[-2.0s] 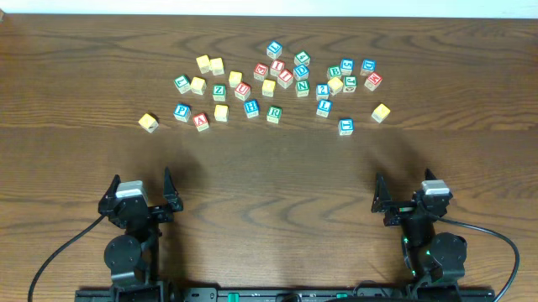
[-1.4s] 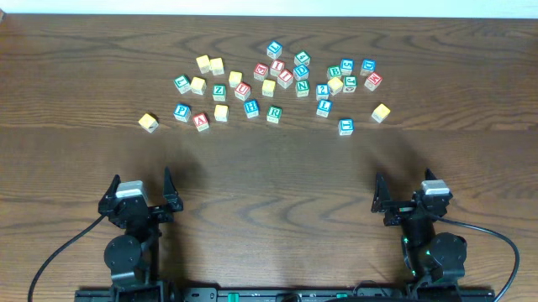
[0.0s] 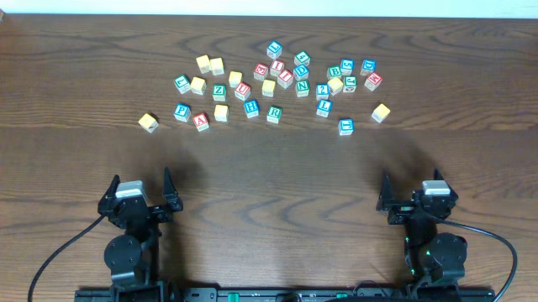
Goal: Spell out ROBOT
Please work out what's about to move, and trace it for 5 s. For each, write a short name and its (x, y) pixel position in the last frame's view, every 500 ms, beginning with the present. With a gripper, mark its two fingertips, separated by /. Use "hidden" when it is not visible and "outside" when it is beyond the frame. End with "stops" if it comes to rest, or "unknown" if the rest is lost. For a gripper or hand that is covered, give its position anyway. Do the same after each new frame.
green R block: (274, 114) (274, 114) (274, 114) (274, 114) (274, 114) (274, 114) (266, 124) (257, 134) (249, 144) (246, 147) (244, 148)
robot's left gripper: (119, 177)/(165, 170) (116, 142)/(164, 141) (124, 102)/(169, 101) (122, 98)/(166, 94) (215, 88)/(250, 92) (268, 99)/(293, 106) (269, 105)/(287, 111) (270, 105)/(280, 109) (246, 138)/(257, 139) (237, 143)/(251, 145) (238, 143)/(251, 145)
robot's right gripper: (386, 172)/(432, 170) (392, 146)/(444, 139) (360, 92)/(403, 82) (332, 76)/(367, 69) (349, 81)/(391, 81) (359, 81)/(403, 81) stops

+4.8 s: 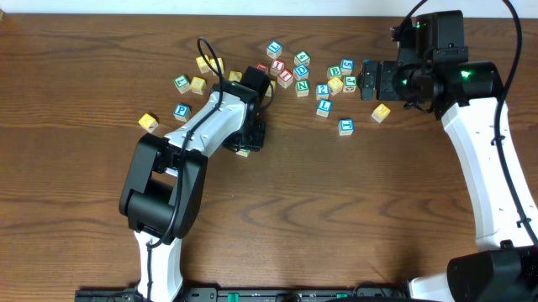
yellow O block: (268, 88) (268, 88) (268, 88) (268, 88) hidden hidden hidden (268, 143) (260, 148) (256, 149) (256, 149)
robot's left gripper: (238, 143)/(252, 145) (234, 135)/(252, 137) (144, 97)/(176, 90) (143, 97)/(180, 90) (143, 97)/(180, 90) (143, 98)/(180, 91) (143, 97)/(180, 90) (133, 88)/(170, 80) stops
robot's right gripper: (359, 80)/(403, 80) (359, 80)/(403, 80) (356, 53)/(400, 57) (306, 49)/(336, 51) (263, 79)/(281, 82) (263, 84)/(275, 86) (279, 87)/(287, 87) (263, 141)/(271, 140) (251, 147)/(268, 146) (247, 145)/(271, 143) (257, 93)/(285, 92)

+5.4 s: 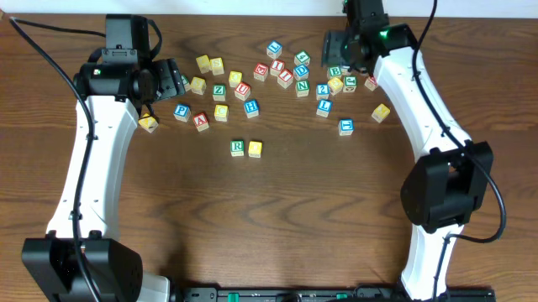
green B block: (334, 74) hidden hidden hidden hidden (322, 185) (322, 185) (322, 185) (321, 184) (317, 182) (312, 171)
robot's right gripper: (326, 49)/(353, 52) (320, 67)/(342, 63) (324, 72)/(342, 70) (328, 69)/(338, 69) (308, 60)/(319, 59) (286, 115)/(296, 114) (317, 172)/(339, 168) (314, 181)/(339, 174) (325, 182)/(330, 180) (321, 176)/(321, 176) (322, 164)/(322, 164)

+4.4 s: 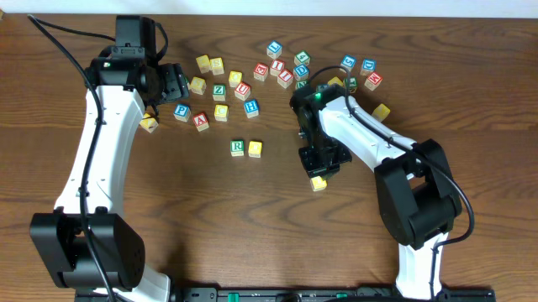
green B block: (318, 183) (312, 173) (307, 163) (302, 153) (300, 154) (299, 154) (310, 152) (324, 148) (333, 146) stops
robot's right gripper: (323, 178)/(323, 178) (319, 167)/(319, 167) (322, 151)/(323, 151) (307, 147)/(307, 147) (310, 141)/(310, 141) (304, 149)/(304, 149) (324, 142)/(324, 142) (344, 152)/(344, 152) (339, 142)/(339, 142) (340, 145)/(340, 145) (353, 153)/(353, 153)

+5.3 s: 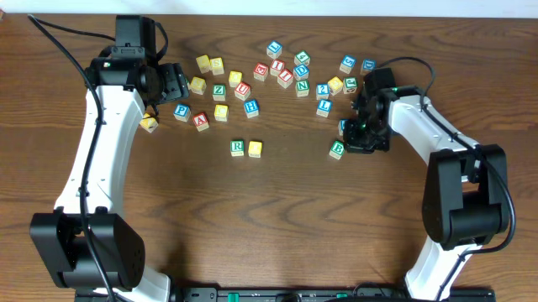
green B block: (337, 149) (307, 149) (277, 149) (277, 149) (277, 149) (277, 149) (276, 149) (272, 149) (267, 150) (262, 151) (262, 151)
robot's left gripper: (141, 93)/(177, 86) (141, 93)/(177, 86) (141, 93)/(177, 86) (141, 92)/(177, 86) (141, 93)/(177, 86) (142, 93)/(177, 87) (142, 93)/(177, 87) (142, 93)/(177, 87) (142, 93)/(177, 87) (142, 93)/(177, 87) (140, 75)/(178, 69)
robot's right gripper: (349, 149)/(349, 149) (306, 148)/(306, 148) (285, 148)/(285, 148) (281, 136)/(281, 136) (299, 141)/(299, 141) (286, 145)/(286, 145) (284, 144)/(284, 144) (280, 145)/(280, 145) (269, 144)/(269, 144) (278, 114)/(280, 114) (276, 73)/(297, 67)

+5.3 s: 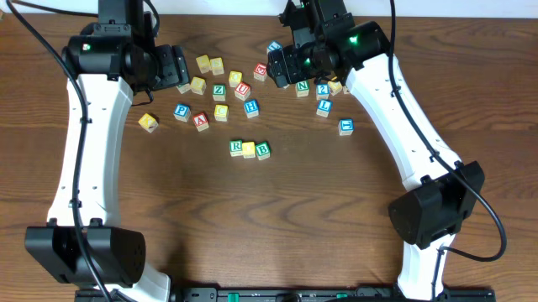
robot's left gripper: (145, 78)/(182, 71) (203, 57)/(234, 59) (224, 61)/(252, 65) (224, 67)/(249, 70) (227, 74)/(247, 76) (231, 74)/(243, 76) (229, 64)/(240, 65) (225, 63)/(243, 64) (229, 75)/(242, 76) (231, 74)/(240, 75) (233, 63)/(243, 64)
robot's right gripper: (270, 70)/(301, 61) (322, 71)/(354, 73) (329, 87)/(362, 88) (329, 89)/(362, 90) (329, 90)/(363, 91) (328, 90)/(364, 91) (329, 90)/(364, 91) (329, 90)/(364, 92) (329, 91)/(364, 92) (329, 91)/(366, 92) (331, 64)/(366, 66)

